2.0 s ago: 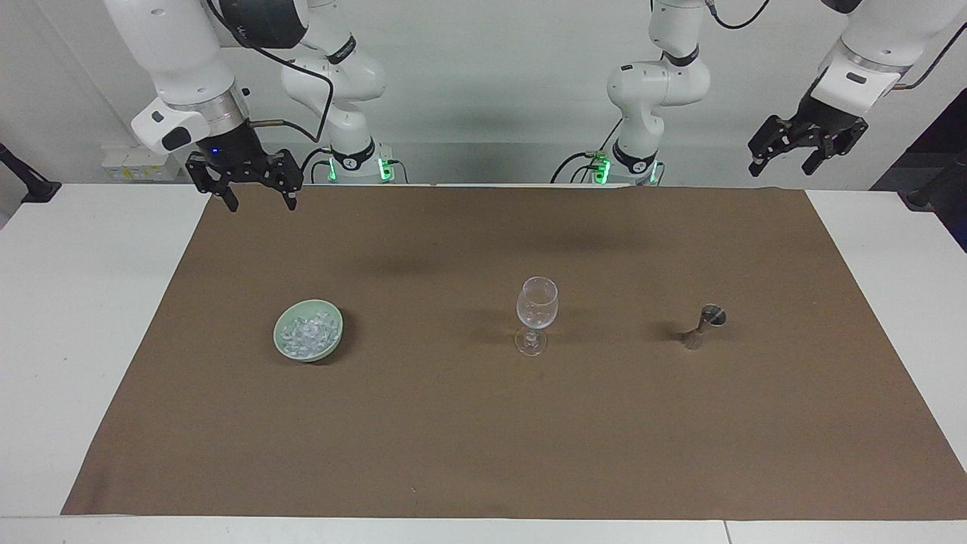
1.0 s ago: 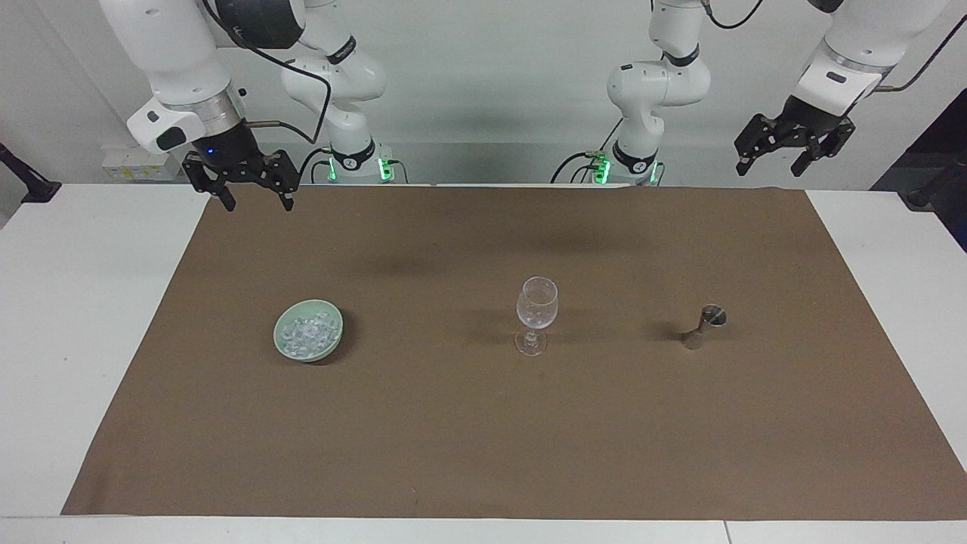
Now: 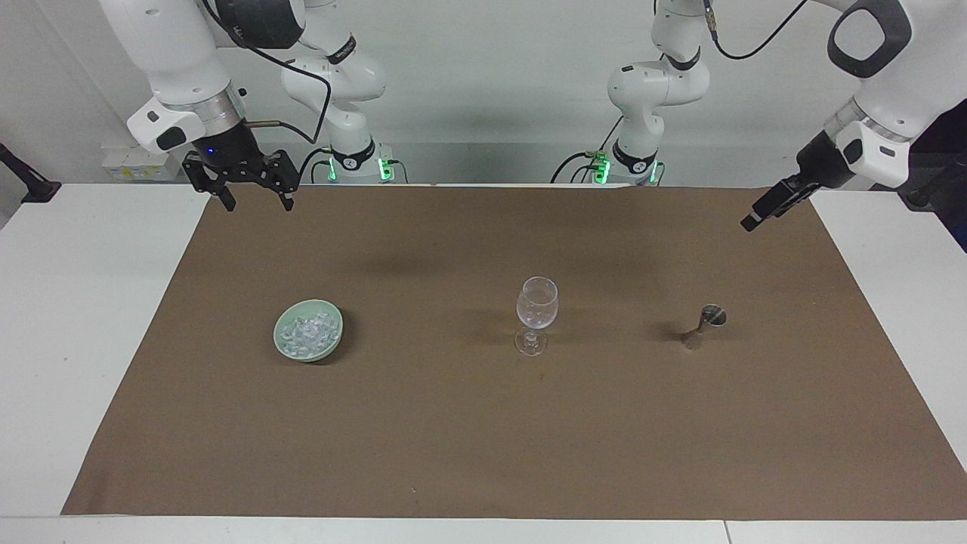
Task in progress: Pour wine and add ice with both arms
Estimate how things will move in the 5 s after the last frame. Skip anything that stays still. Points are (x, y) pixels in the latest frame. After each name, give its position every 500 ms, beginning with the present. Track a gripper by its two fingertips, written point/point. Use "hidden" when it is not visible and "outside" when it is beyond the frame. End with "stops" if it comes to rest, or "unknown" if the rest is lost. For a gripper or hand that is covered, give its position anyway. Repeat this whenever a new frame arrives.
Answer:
robot's left gripper: (756, 257)/(763, 232) (773, 288)/(758, 253) (762, 322)/(744, 284) (758, 342)/(737, 305) (729, 344)/(710, 308) (713, 343)/(693, 309) (710, 342)/(690, 308) (705, 340)/(689, 313) (696, 332)/(691, 323) stops

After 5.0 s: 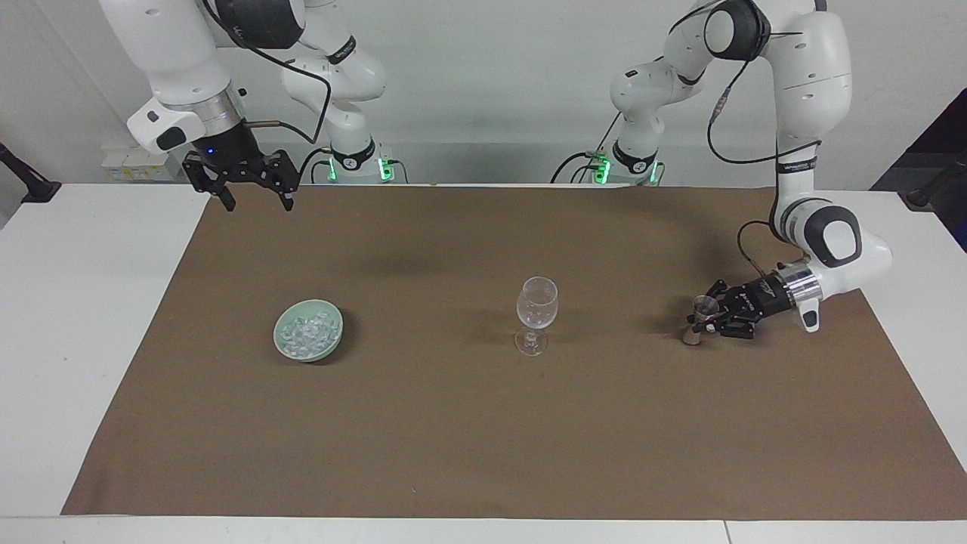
metal jigger: (700, 320) (699, 307) (666, 296) (611, 291) (592, 286) (580, 281) (572, 282) (575, 287) stops
robot's left gripper: (698, 330)/(694, 322) (693, 318)/(688, 309) (660, 308)/(656, 298) (610, 305)/(606, 295) (588, 299)/(586, 289) (578, 291)/(576, 282) (570, 293)/(569, 284) (573, 299)/(571, 291) stops

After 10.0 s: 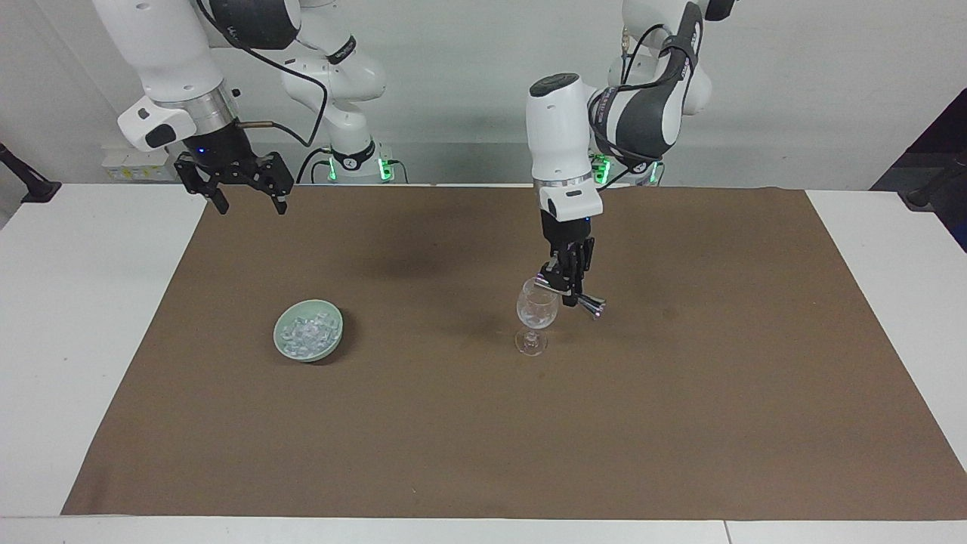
metal jigger: (570, 295) (570, 295) (576, 293) (575, 291) (567, 288) (581, 287) (631, 294) (686, 304) (698, 310) (708, 319) (698, 316)
robot's left gripper: (571, 305)/(576, 300) (572, 305)/(577, 300) (578, 303)/(583, 298) (575, 300)/(581, 294) (568, 302)/(574, 296) (577, 296)/(578, 290) (643, 308)/(639, 298) (693, 318)/(686, 309) (693, 325)/(687, 316) (710, 332)/(703, 324) (695, 329)/(689, 321)
robot's right gripper: (227, 210)/(281, 210) (222, 210)/(276, 211) (207, 208)/(260, 211) (212, 209)/(266, 211) (214, 212)/(269, 214) (214, 219)/(270, 220) (228, 244)/(283, 245) (260, 298)/(309, 298) (276, 315)/(322, 314) (287, 324)/(329, 323) (291, 325)/(330, 325)

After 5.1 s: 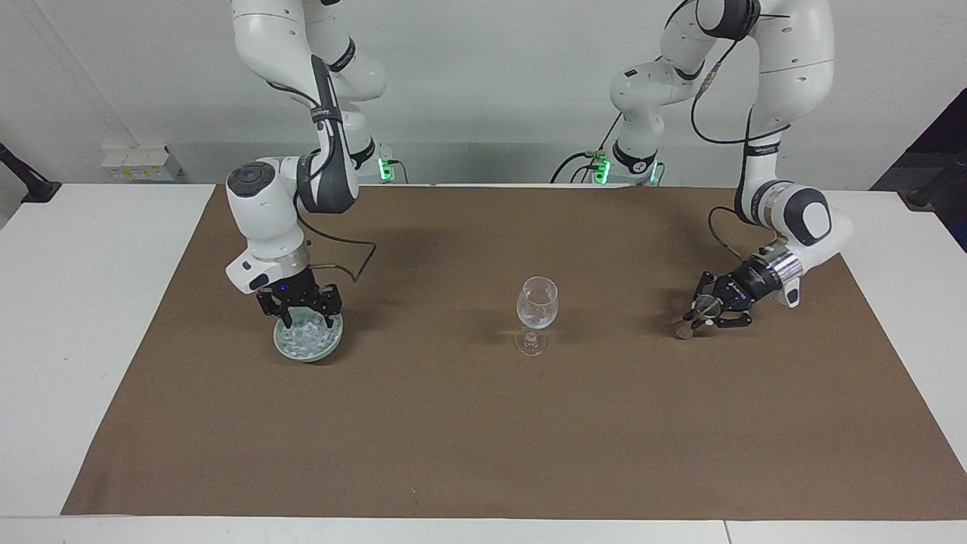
clear ice cube: (313, 329) (313, 329) (313, 329) (313, 327) (313, 322) (297, 306) (328, 262) (422, 243) (495, 247) (530, 262) (535, 278)
robot's left gripper: (694, 328)/(687, 321) (689, 327)/(683, 320) (689, 327)/(682, 320) (692, 330)/(680, 317) (708, 336)/(679, 304) (738, 324)/(717, 293) (775, 315)/(765, 287) (794, 305)/(804, 285) (783, 277)/(817, 271) (754, 239)/(801, 239) (754, 194)/(807, 197)
robot's right gripper: (291, 326)/(329, 325) (291, 336)/(327, 335) (295, 336)/(328, 336) (299, 333)/(331, 333) (306, 326)/(322, 326) (291, 311)/(308, 311) (321, 262)/(340, 262) (416, 245)/(434, 244) (488, 253)/(506, 252) (525, 264)/(543, 262) (528, 282)/(545, 280)

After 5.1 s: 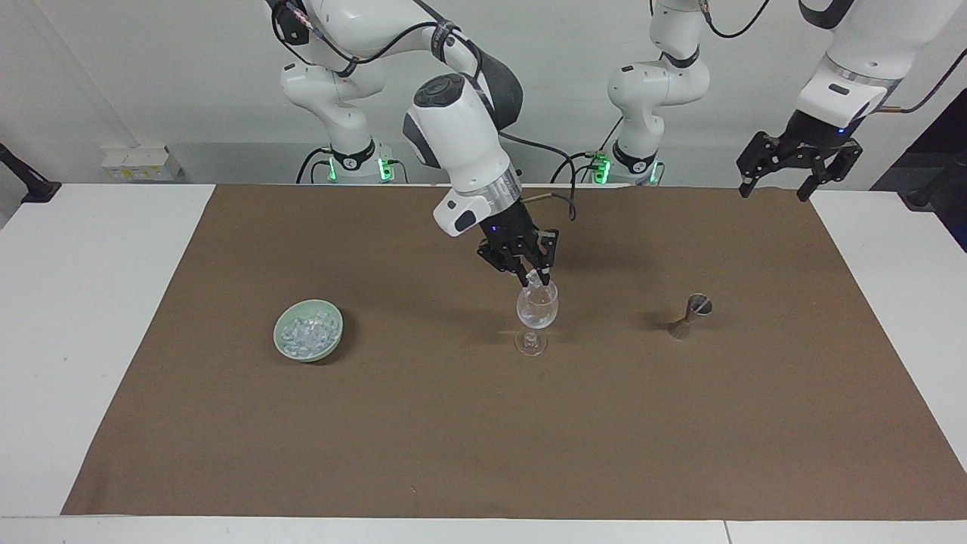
clear ice cube: (535, 280) (532, 284) (535, 284) (531, 302) (533, 312) stops
robot's left gripper: (747, 193)/(801, 196) (725, 204)/(778, 207) (728, 202)/(780, 206) (735, 193)/(788, 196) stops
robot's right gripper: (528, 283)/(545, 282) (525, 291)/(542, 290) (531, 289)/(548, 288) (527, 289)/(551, 287) (528, 288)/(552, 286) (463, 287)/(508, 285) (388, 259)/(442, 259) (312, 238)/(366, 240) (275, 239)/(330, 240) (267, 222)/(322, 221) (264, 221)/(319, 220)

